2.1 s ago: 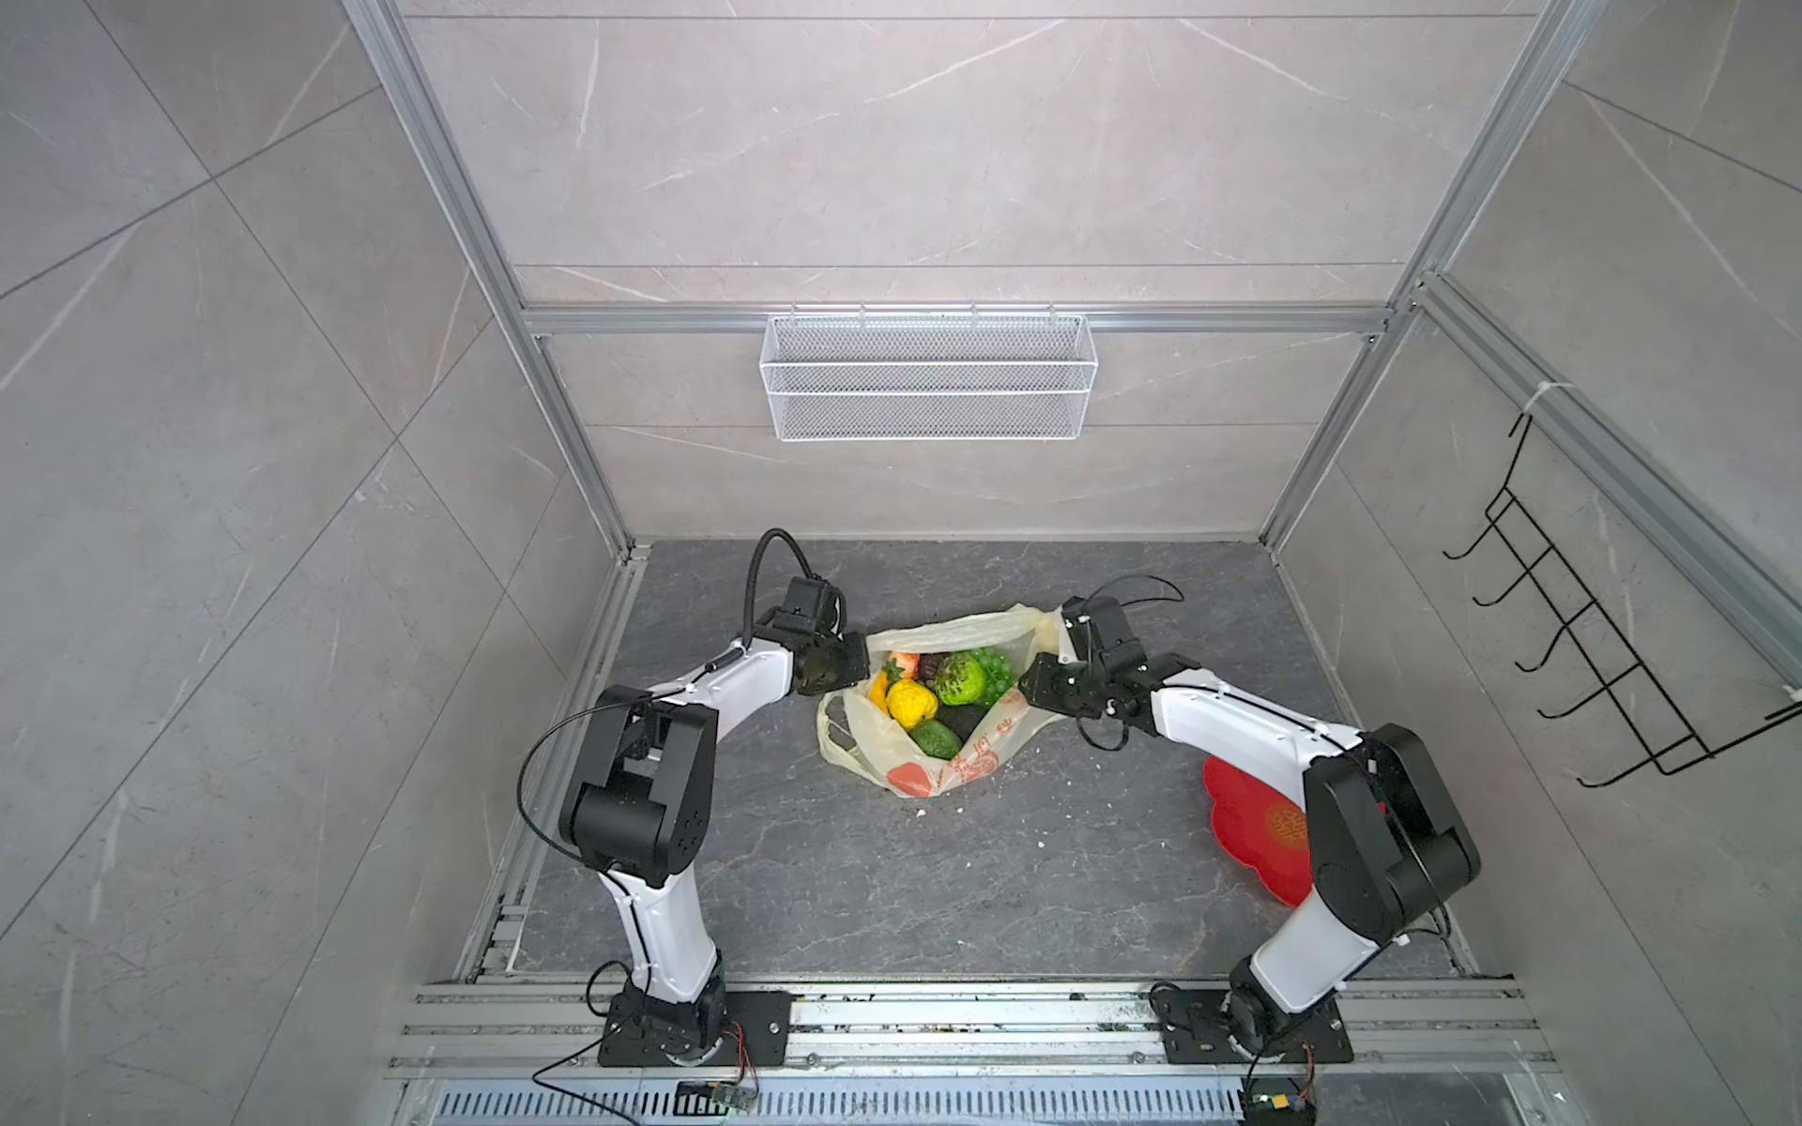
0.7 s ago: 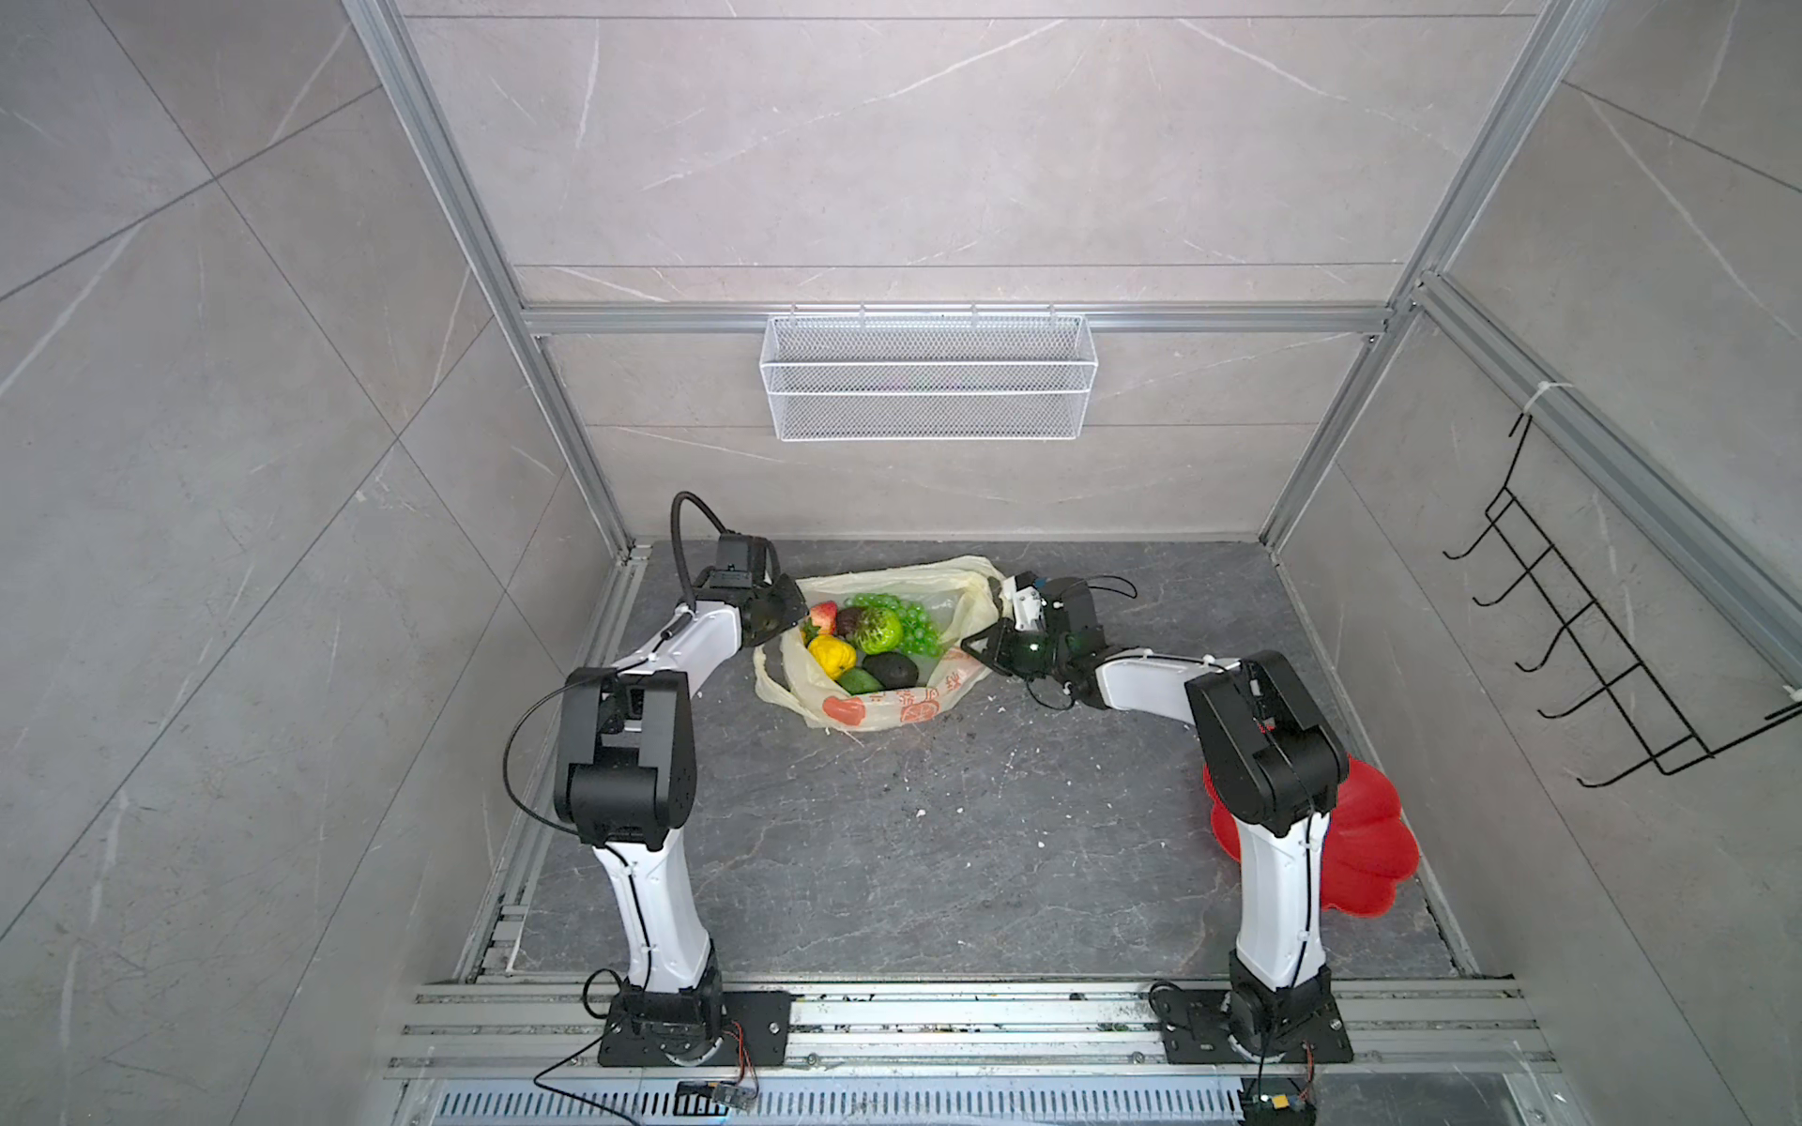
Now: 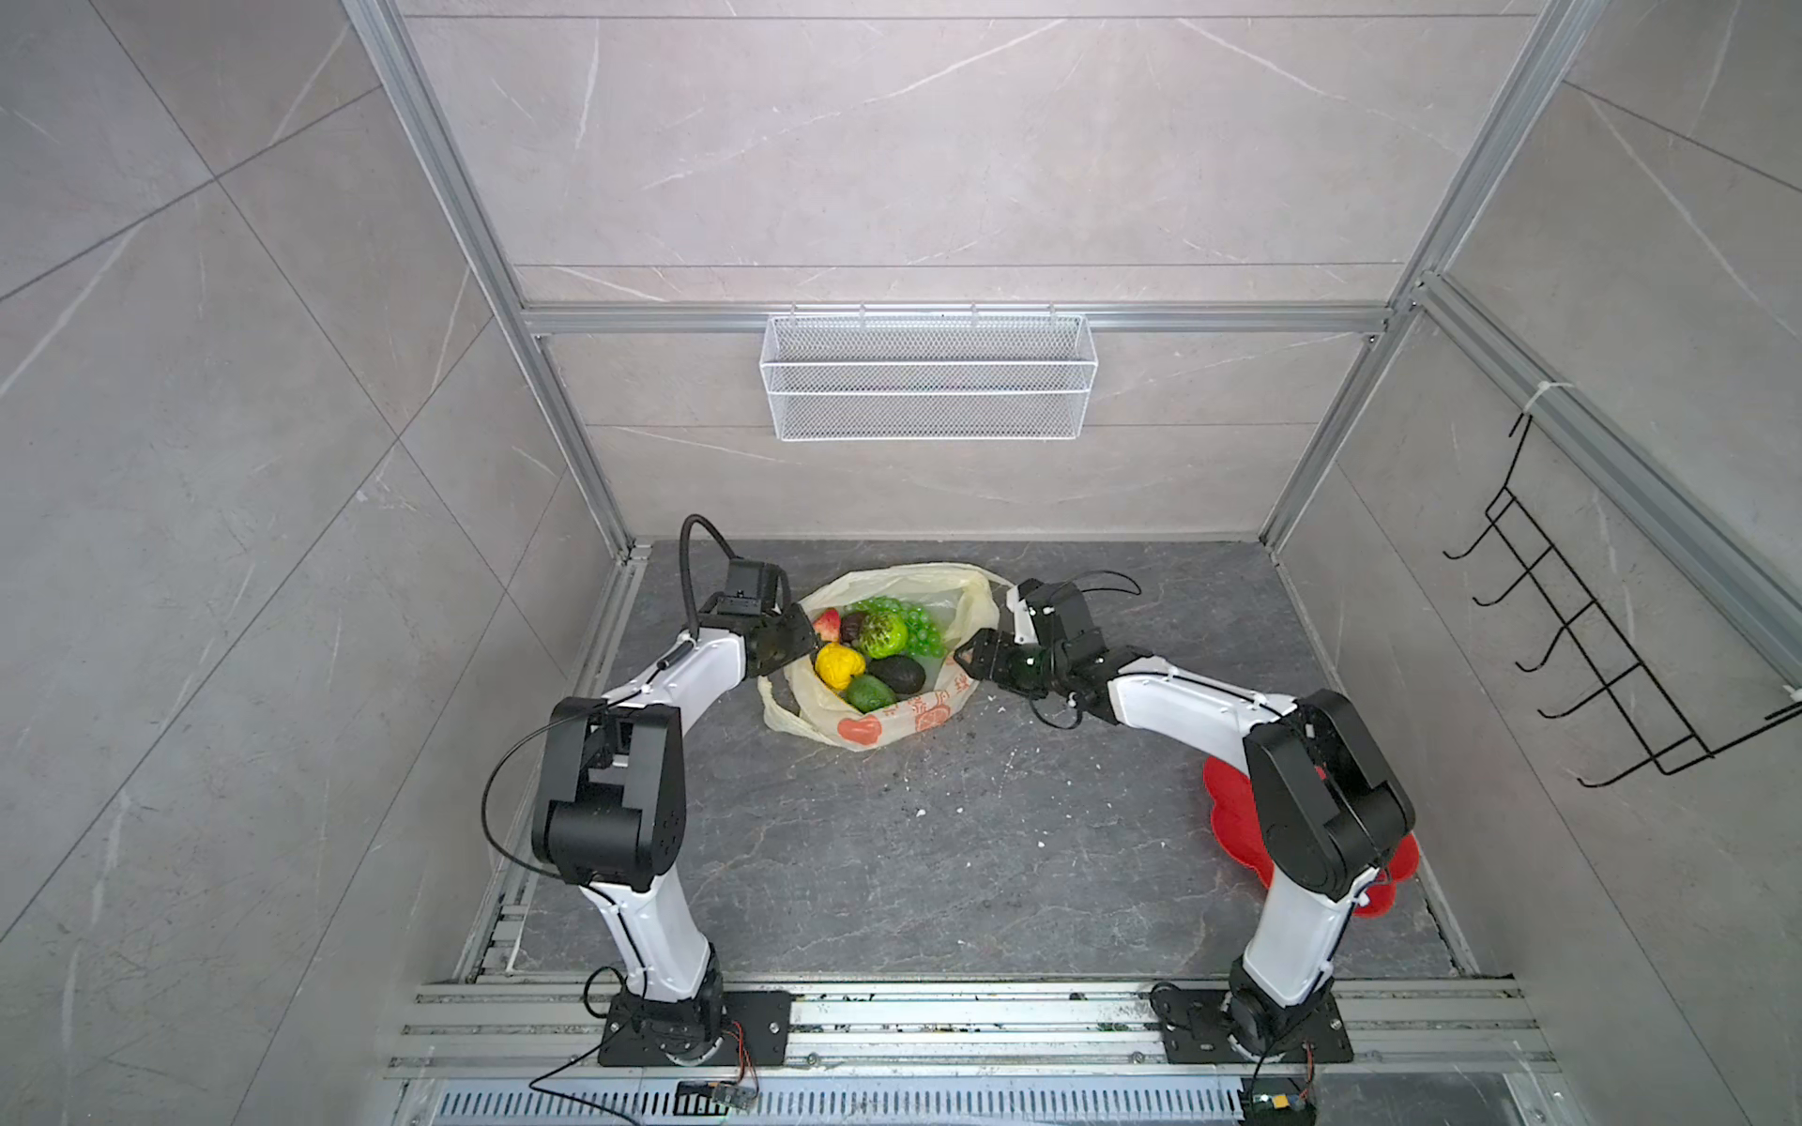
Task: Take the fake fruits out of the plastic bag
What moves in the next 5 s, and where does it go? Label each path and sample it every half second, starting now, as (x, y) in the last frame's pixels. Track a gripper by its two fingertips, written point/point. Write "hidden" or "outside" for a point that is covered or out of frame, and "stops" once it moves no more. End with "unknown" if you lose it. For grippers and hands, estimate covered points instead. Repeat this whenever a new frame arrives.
red flower-shaped bowl: (1312, 825) (1312, 825) (1312, 825) (1312, 825) (1312, 825) (1312, 825) (1312, 825) (1309, 822) (1244, 824) (1163, 834) (1143, 836)
left gripper: (811, 647)/(808, 639) (814, 680)/(810, 671) (817, 712)/(812, 703) (825, 738)/(819, 729) (831, 752)/(825, 743) stops
right gripper: (955, 653)/(957, 662) (955, 675)/(957, 684) (955, 697)/(957, 706) (955, 712)/(957, 721) (992, 710)/(994, 723) (1126, 698)/(1121, 735) (1188, 743)/(1182, 771) (1166, 760)/(1160, 783) (1107, 784)/(1101, 806) (1014, 822)/(1013, 847) (1011, 780)/(1014, 819)

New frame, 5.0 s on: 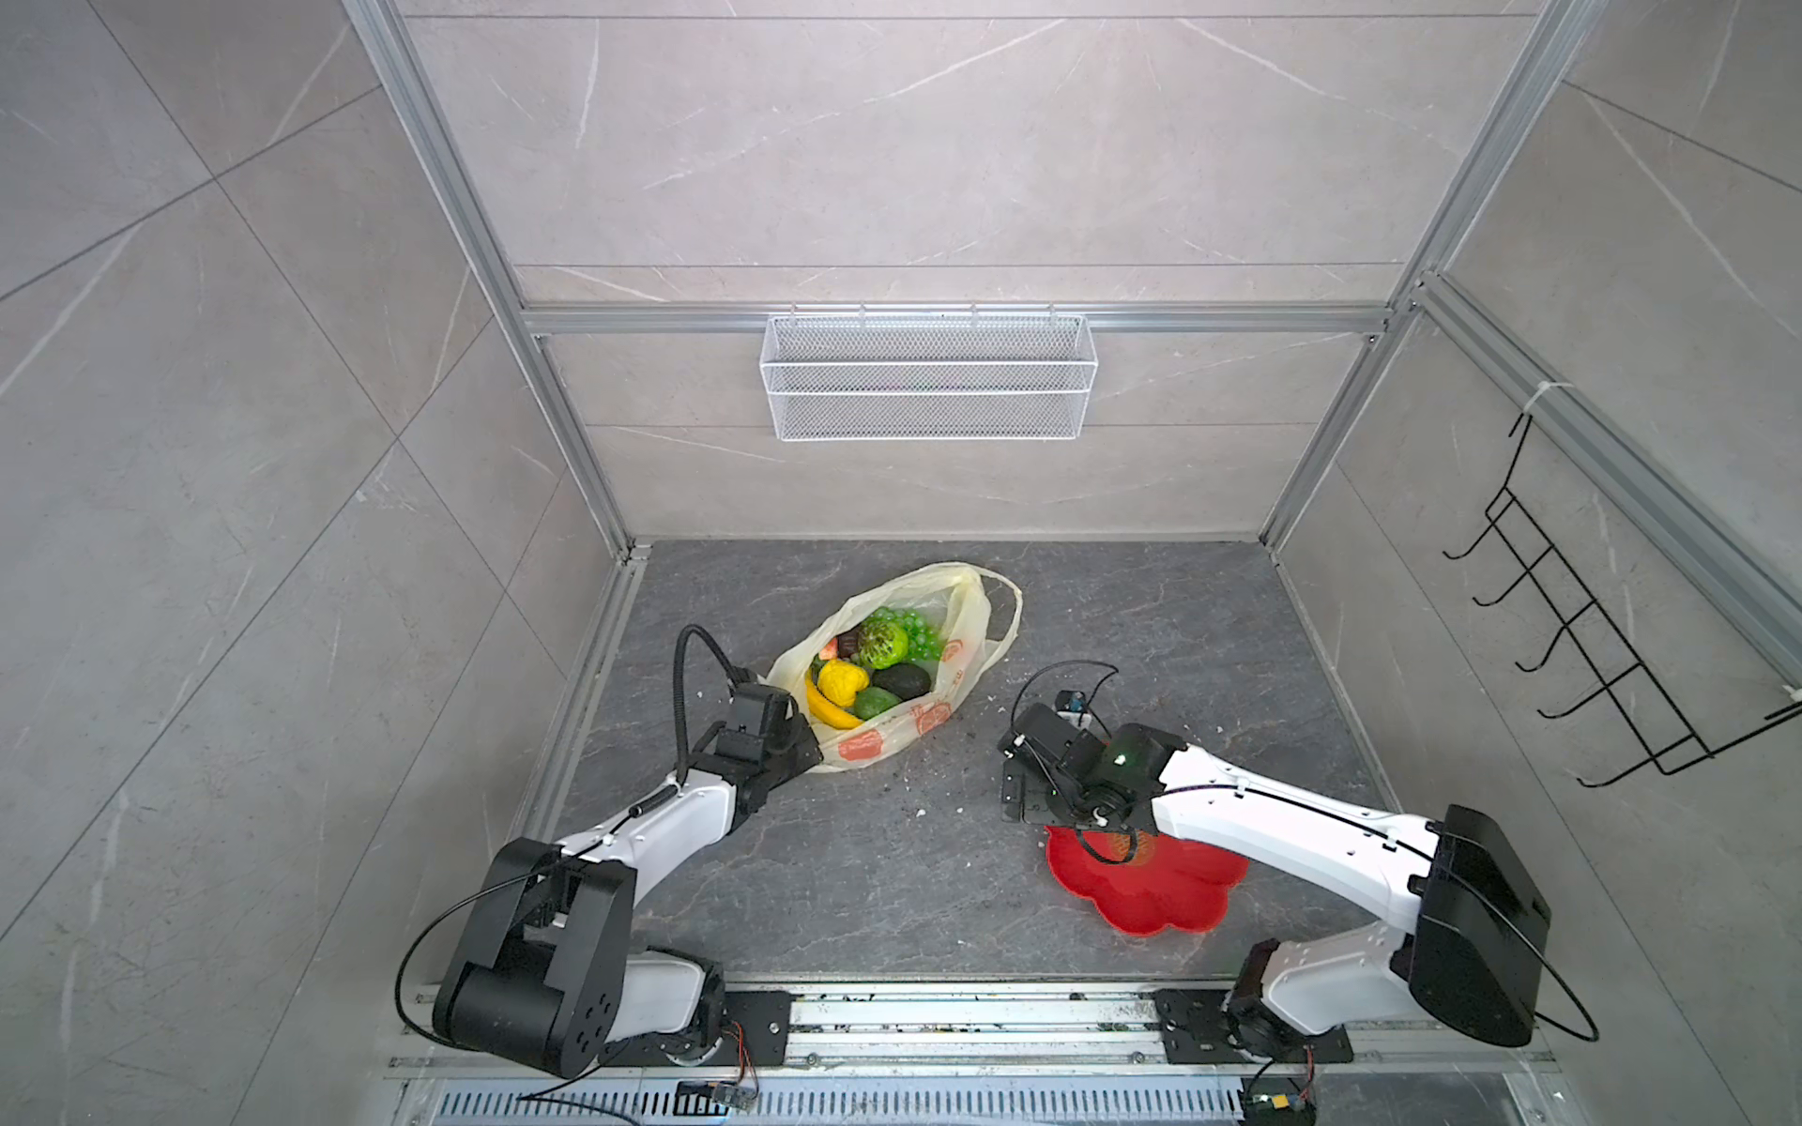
cream plastic bag: (890, 670) (890, 670) (890, 670) (902, 684) (944, 712) (966, 732) stops
round yellow fruit: (842, 681) (842, 681) (842, 681) (847, 686) (886, 714) (909, 738) stops
bumpy green fruit: (881, 642) (881, 642) (881, 642) (884, 647) (922, 672) (943, 692) stops
black avocado: (901, 681) (901, 681) (901, 681) (906, 686) (947, 712) (969, 729) stops
green grapes: (912, 633) (912, 633) (912, 633) (915, 640) (953, 662) (971, 678) stops
green avocado: (876, 704) (876, 704) (876, 704) (883, 713) (925, 742) (949, 763) stops
small red fruit: (833, 650) (833, 650) (833, 650) (838, 655) (875, 683) (895, 704) (895, 704) (895, 704) (887, 705) stops
left gripper: (822, 760)/(816, 752) (822, 760)/(816, 752) (822, 760)/(816, 752) (841, 769)/(835, 761) (897, 803)/(893, 794) (929, 833)/(924, 816) (909, 791)/(893, 763) (895, 740)/(887, 709) (883, 741)/(878, 720) (874, 745)/(870, 730) (864, 749)/(862, 740)
right gripper: (1011, 780)/(1014, 819) (1002, 670)/(1005, 704) (960, 625)/(960, 639) (981, 655)/(984, 667) (1022, 684)/(1024, 695) (1045, 701)/(1048, 712) (1045, 701)/(1048, 712) (1045, 701)/(1048, 712) (1024, 694)/(1028, 713) (999, 685)/(1004, 714) (974, 676)/(980, 715)

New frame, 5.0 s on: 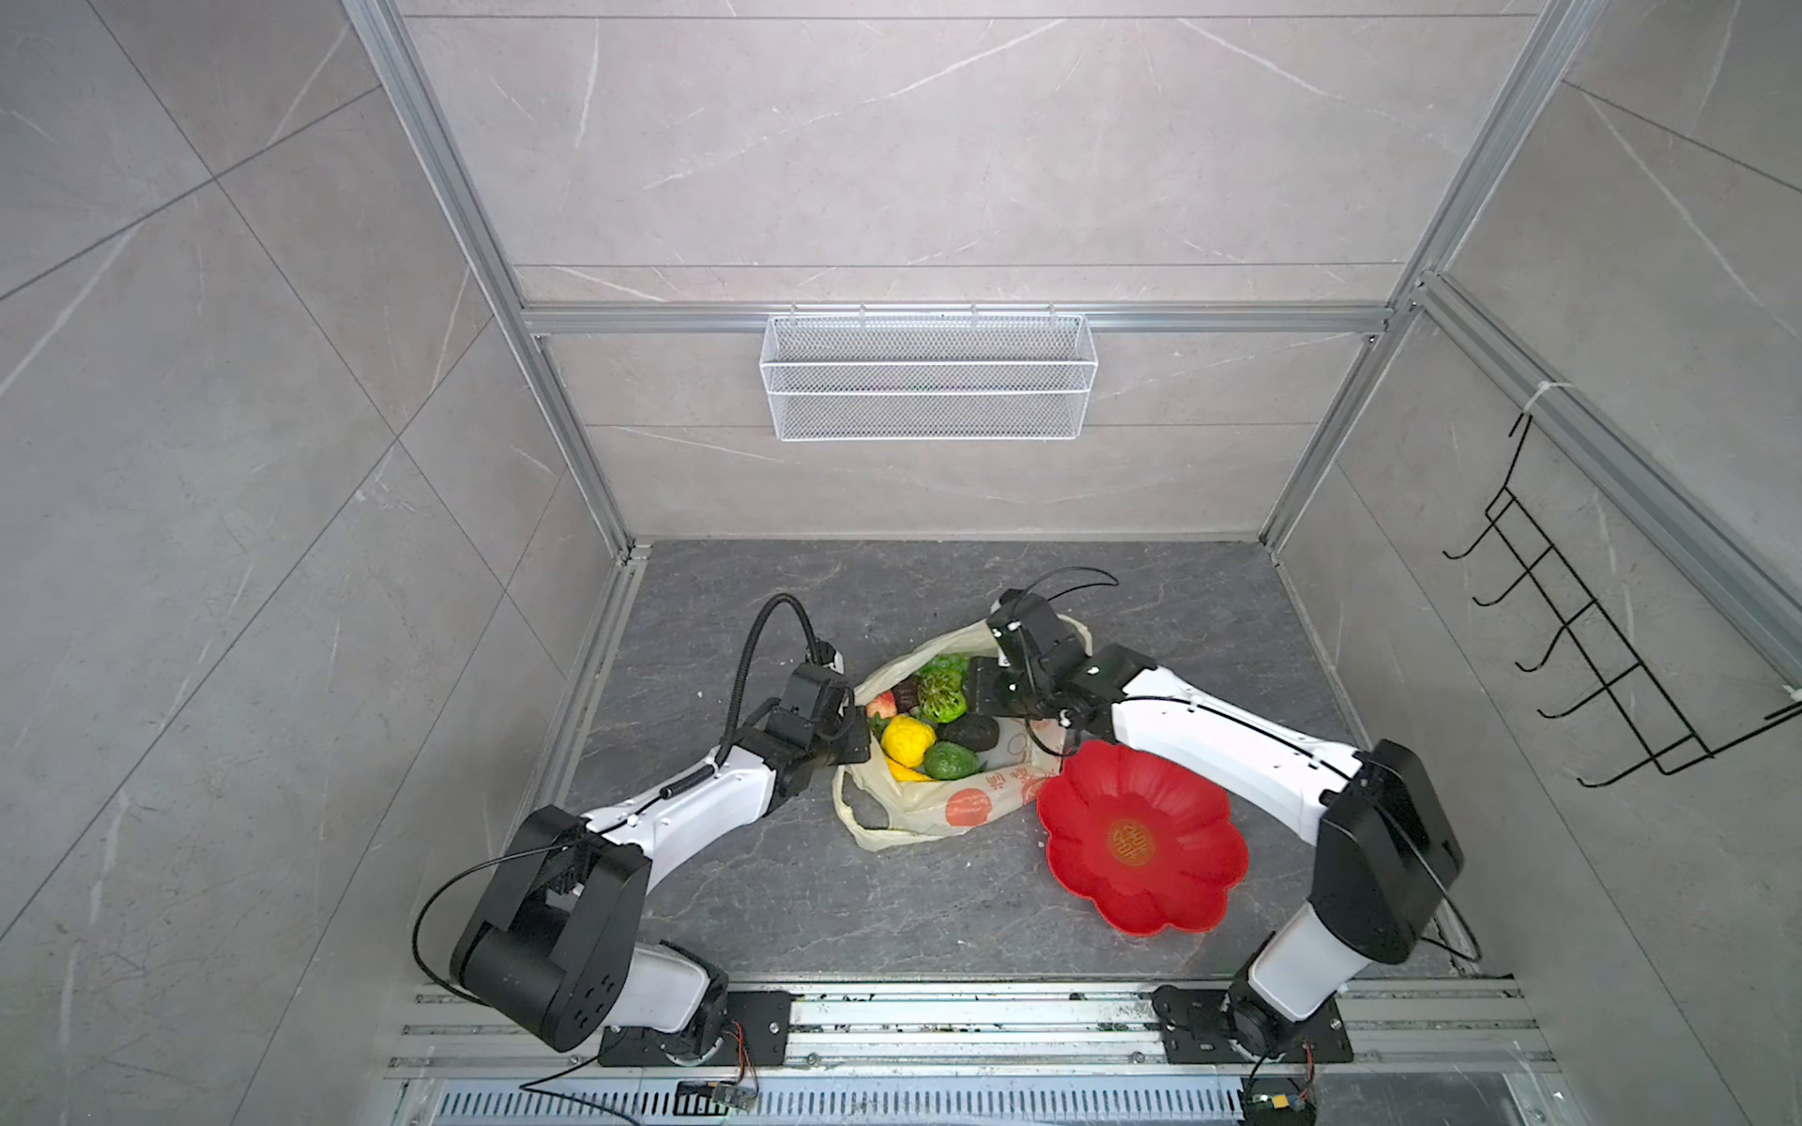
round yellow fruit: (907, 740) (907, 740) (907, 740) (907, 740) (909, 738) (952, 729) (1070, 814) (1135, 842) (1135, 864) (1137, 881) (1135, 884)
right gripper: (974, 676)/(980, 715) (895, 704)/(918, 743) (881, 726)/(918, 757) (881, 729)/(918, 757) (887, 726)/(921, 754) (929, 723)/(963, 752) (1045, 819)/(1090, 808) (1107, 847)/(1163, 833) (1107, 865)/(1165, 851) (1107, 878)/(1166, 864) (1101, 884)/(1168, 870)

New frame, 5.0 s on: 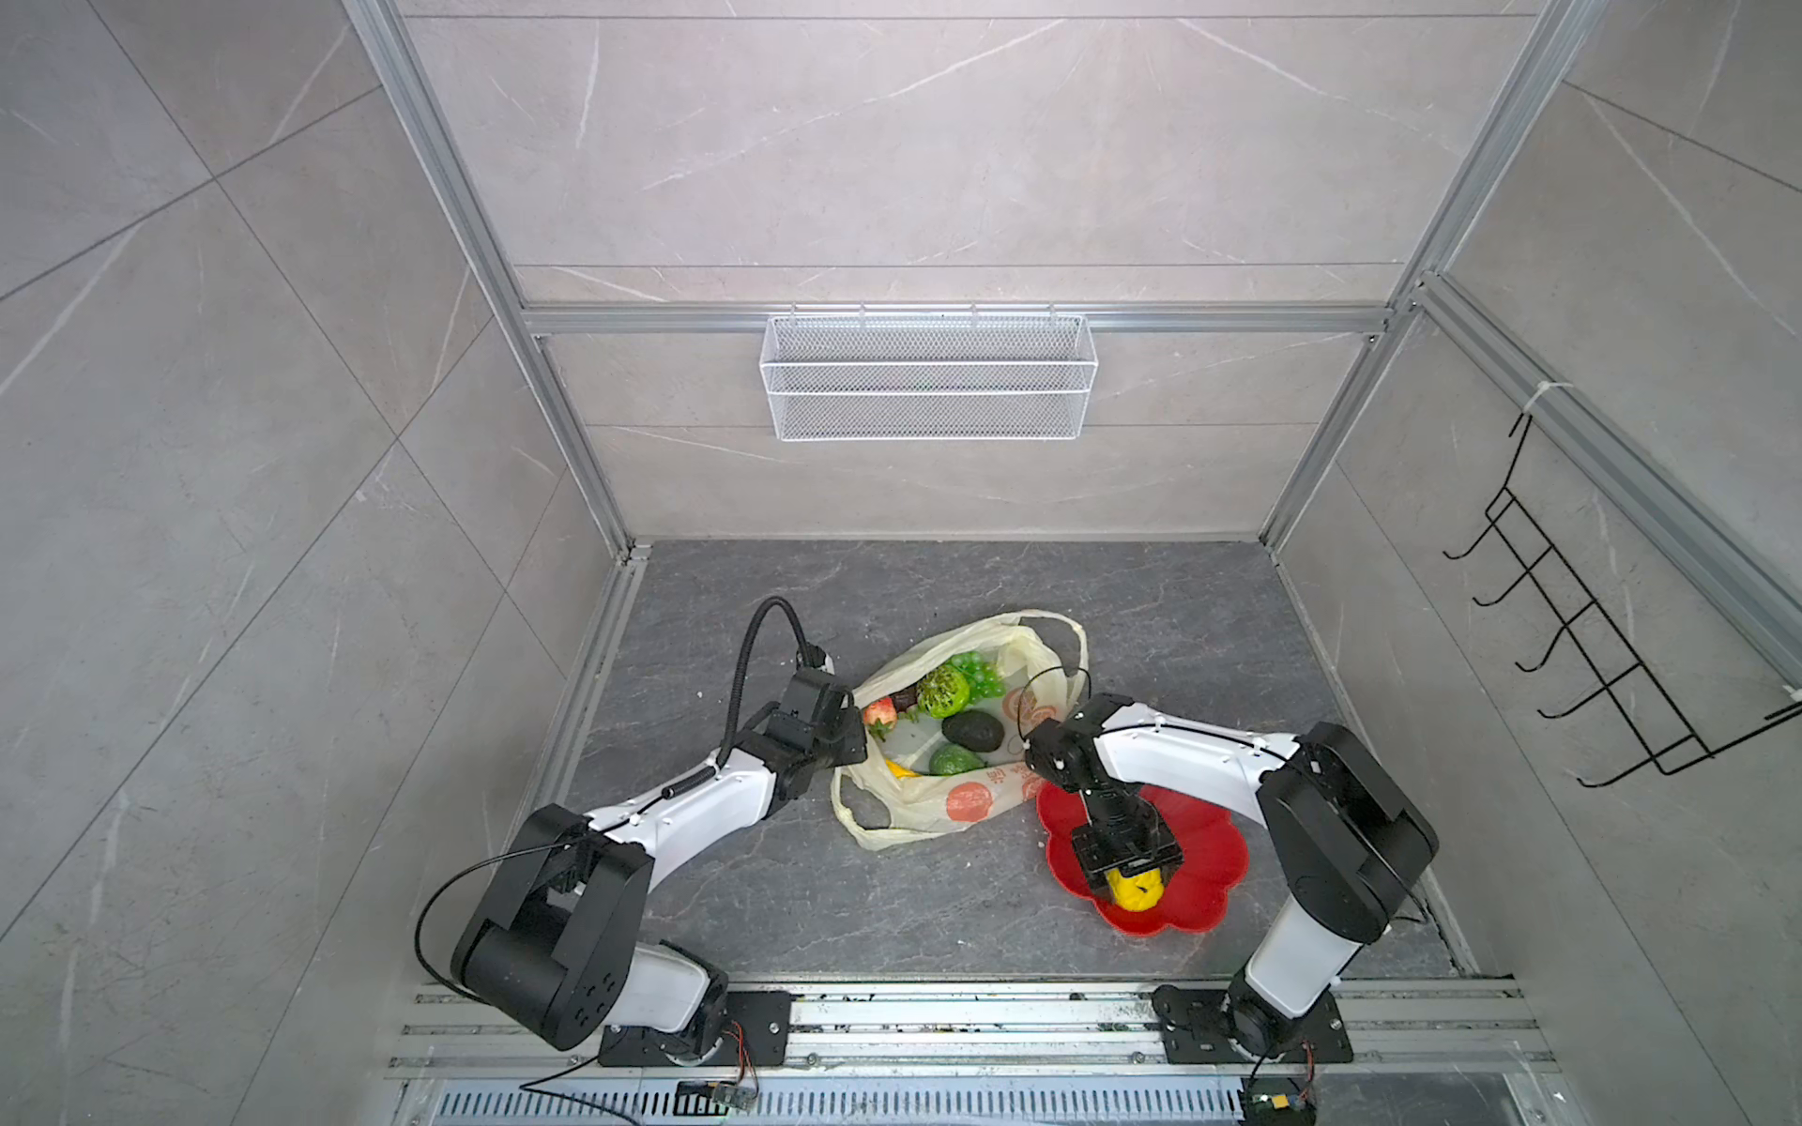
right gripper: (1101, 884)/(1168, 870) (1095, 884)/(1171, 870) (1089, 878)/(1171, 860) (1083, 867)/(1173, 842) (1050, 815)/(1130, 795) (965, 741)/(1011, 756) (932, 697)/(965, 720) (928, 692)/(963, 714) (927, 696)/(966, 715) (929, 698)/(969, 718) (955, 698)/(999, 713)

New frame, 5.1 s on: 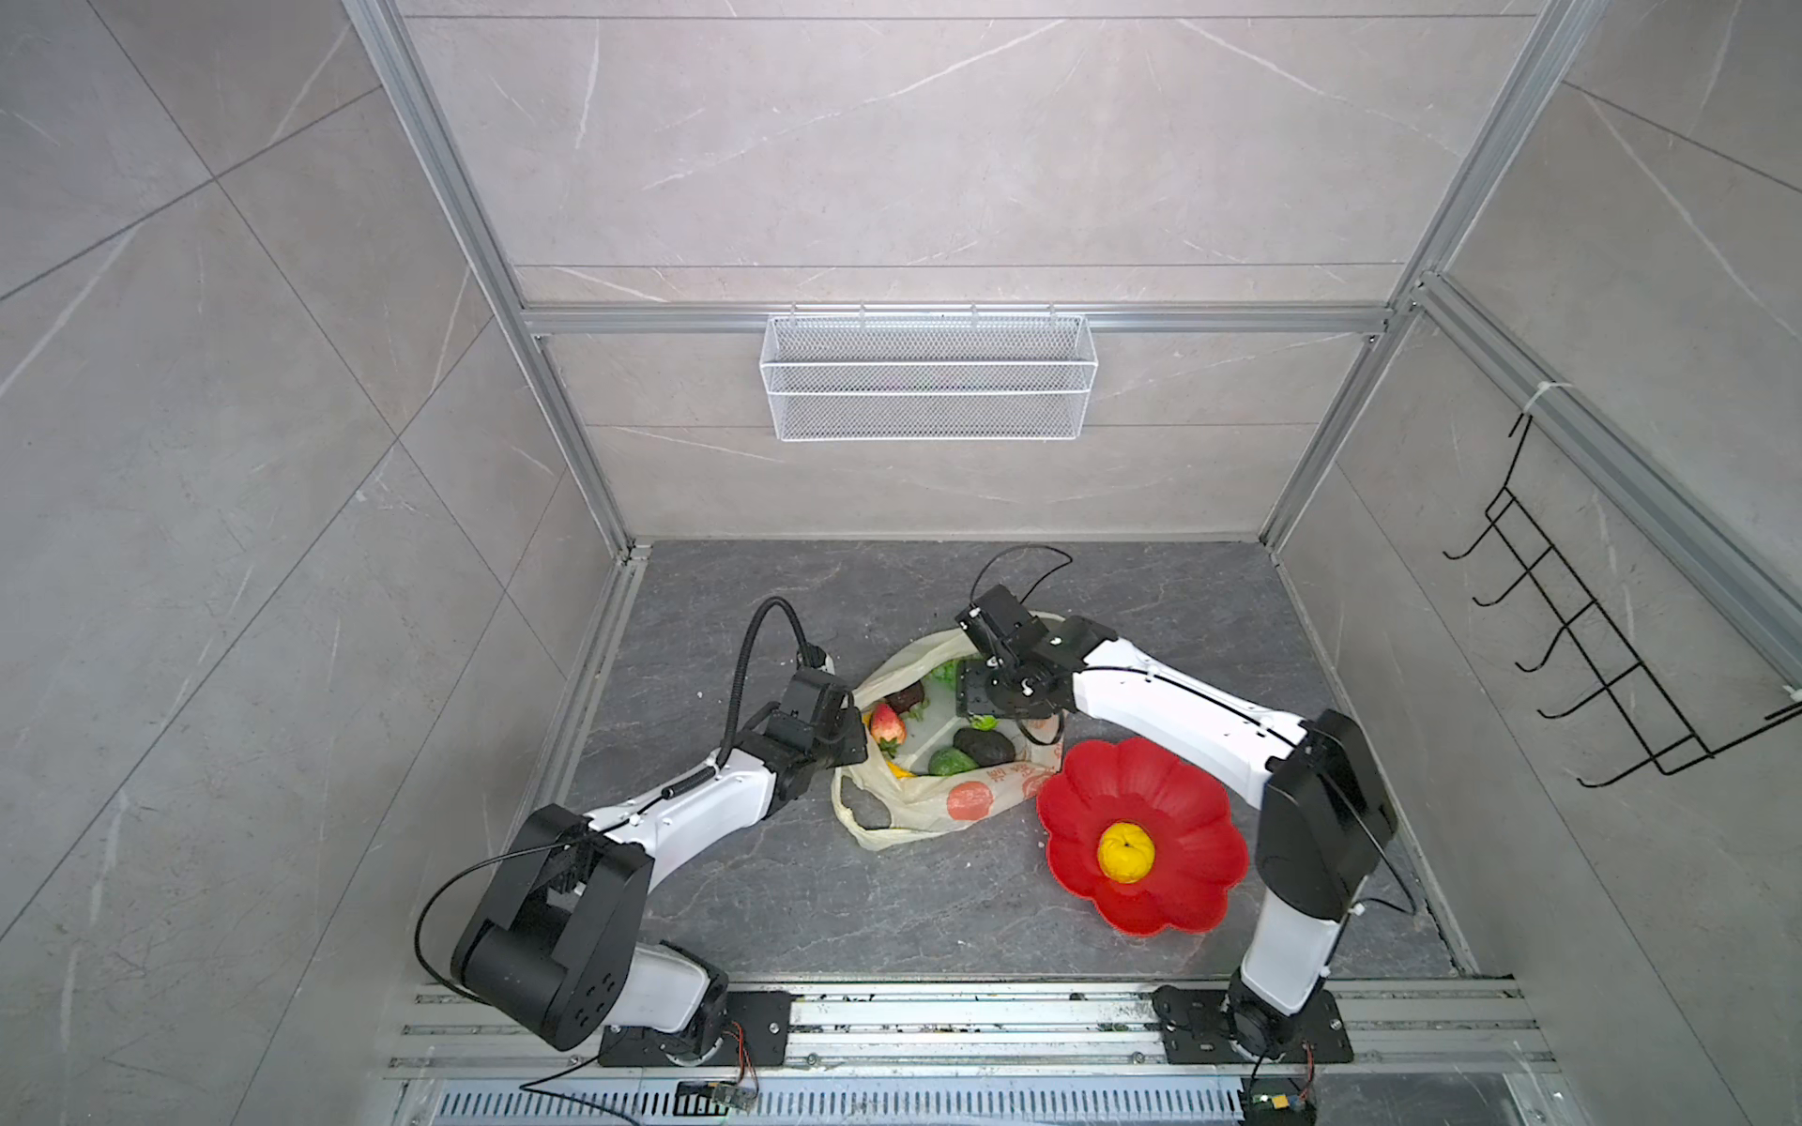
bumpy green fruit: (983, 701) (1081, 740) (1143, 785) (1164, 795) (1171, 805) (1172, 815) (1170, 821) (1163, 825) stops
right gripper: (960, 698)/(1005, 712) (1056, 749)/(1104, 743) (1115, 791)/(1171, 783) (1136, 799)/(1191, 785) (1142, 806)/(1197, 792) (1139, 811)/(1197, 797) (1131, 813)/(1192, 798) (1119, 816)/(1184, 800) (1100, 814)/(1167, 799) (1054, 790)/(1121, 780) (1009, 765)/(1074, 761)

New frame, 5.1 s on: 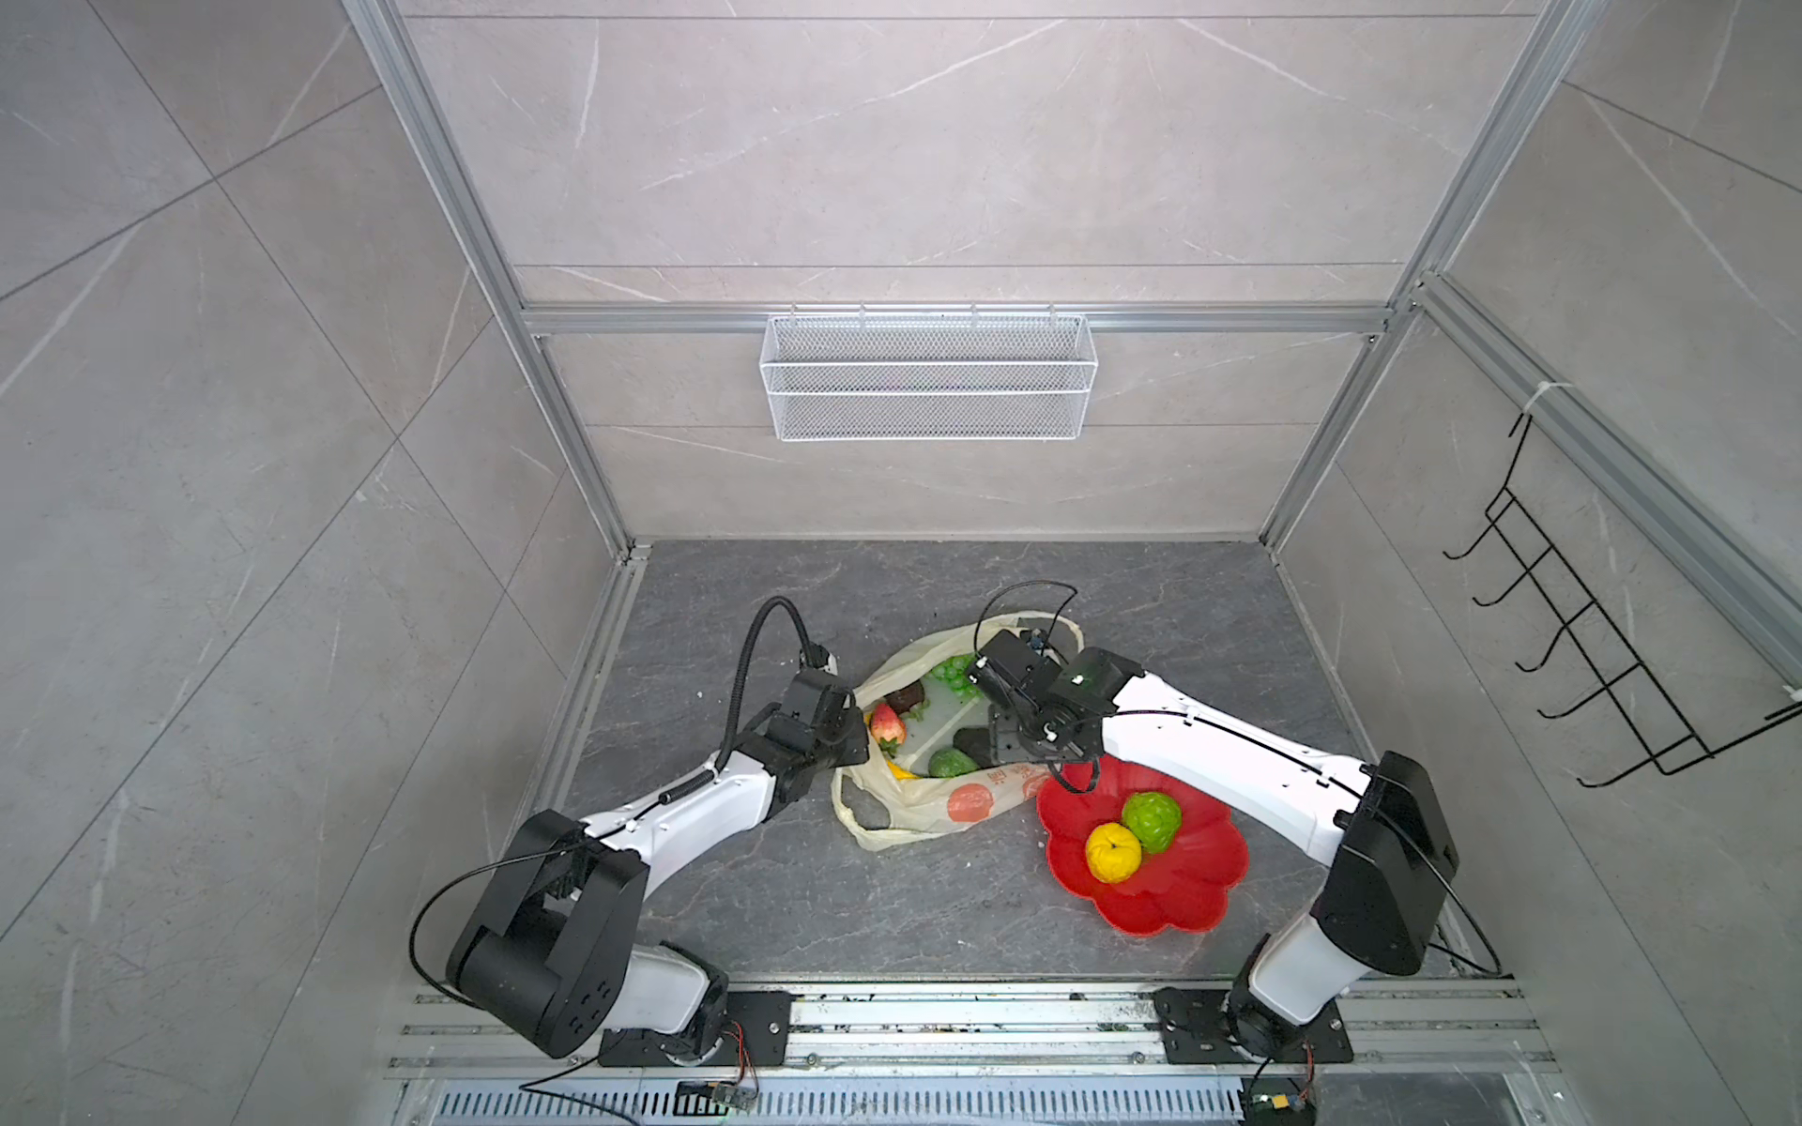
black avocado: (983, 746) (991, 752) (991, 752) (991, 752) (992, 750) (994, 747) (994, 741) (1032, 746) (1105, 803) (1160, 861) (1174, 878)
right gripper: (1000, 760)/(1064, 757) (955, 753)/(1016, 761) (958, 753)/(1017, 760) (967, 749)/(1019, 756) (970, 749)/(1019, 753) (972, 745)/(1019, 749) (974, 736)/(1019, 744) (1013, 739)/(1055, 750) (1085, 795)/(1127, 810) (1141, 853)/(1183, 869) (1154, 870)/(1197, 887)

